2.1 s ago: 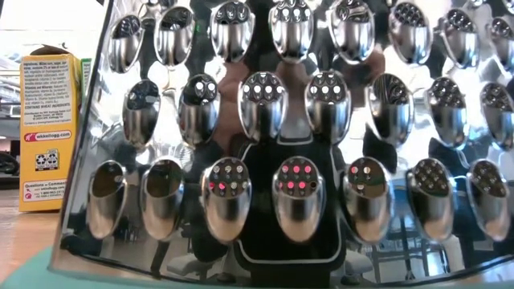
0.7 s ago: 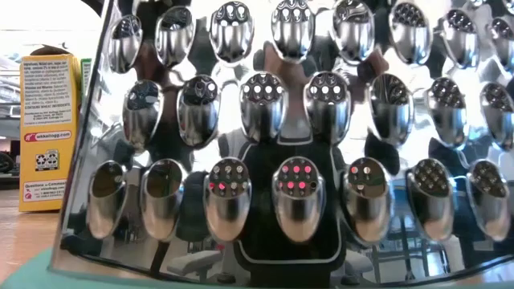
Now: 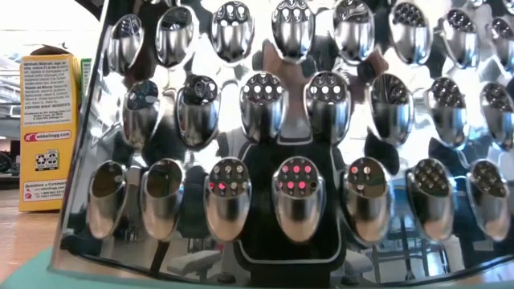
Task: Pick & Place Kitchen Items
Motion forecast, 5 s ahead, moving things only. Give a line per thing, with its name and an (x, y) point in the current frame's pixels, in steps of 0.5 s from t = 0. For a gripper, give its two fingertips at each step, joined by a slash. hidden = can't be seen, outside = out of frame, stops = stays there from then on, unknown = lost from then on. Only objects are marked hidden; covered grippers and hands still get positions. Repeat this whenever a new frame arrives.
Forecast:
black gripper: (0, 0)/(120, 40) (0, 0)/(120, 40) (0, 0)/(120, 36) outside outside outside outside outside (0, 40)/(128, 60) stops

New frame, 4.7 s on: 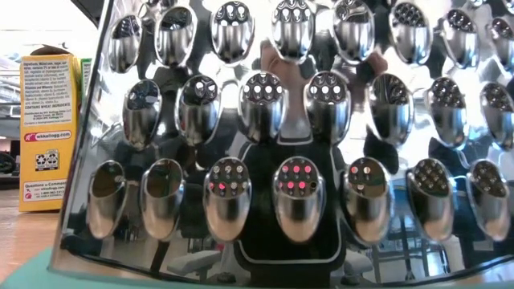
black gripper: (0, 40)/(128, 60) (0, 40)/(128, 60) (0, 40)/(128, 60) (0, 56)/(128, 60) (0, 56)/(128, 60) (0, 56)/(128, 60) (0, 56)/(128, 60) (0, 56)/(128, 62) (0, 57)/(128, 65) (0, 65)/(128, 68) (0, 69)/(128, 70)

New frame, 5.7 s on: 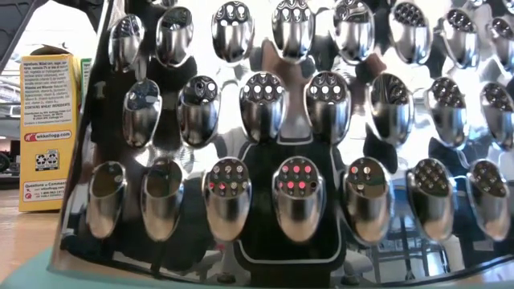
black gripper: (0, 76)/(128, 72) (0, 76)/(128, 72) (0, 76)/(128, 72) (0, 73)/(125, 72) (84, 75)/(124, 79) (99, 87)/(120, 90) (92, 100)/(115, 101) (88, 110)/(112, 110) (88, 112)/(112, 112) (88, 112)/(112, 112) (104, 97)/(131, 97)

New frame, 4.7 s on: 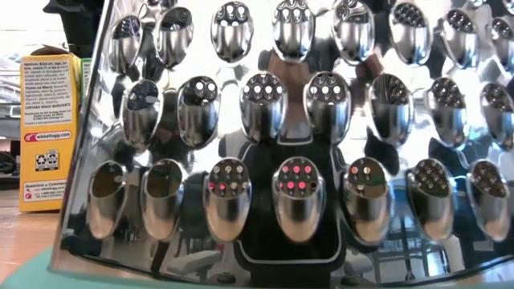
black gripper: (88, 112)/(112, 112) (108, 92)/(137, 92) outside outside (0, 56)/(161, 56) (0, 65)/(161, 64) (0, 76)/(161, 72) (0, 76)/(161, 72) (0, 68)/(161, 65) outside outside

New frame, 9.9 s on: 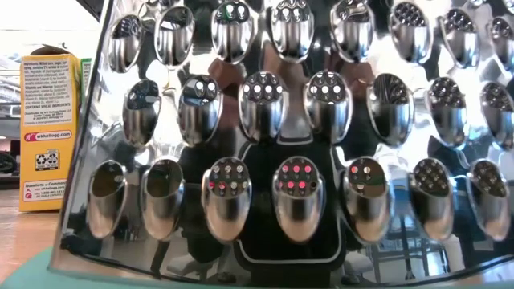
black gripper: (0, 40)/(128, 48) (0, 40)/(128, 48) (0, 40)/(128, 48) (0, 40)/(128, 48) (0, 40)/(128, 48) (0, 40)/(128, 48) (0, 40)/(128, 48) (0, 43)/(128, 53) (0, 51)/(128, 62) (0, 56)/(128, 64) (0, 56)/(128, 64)

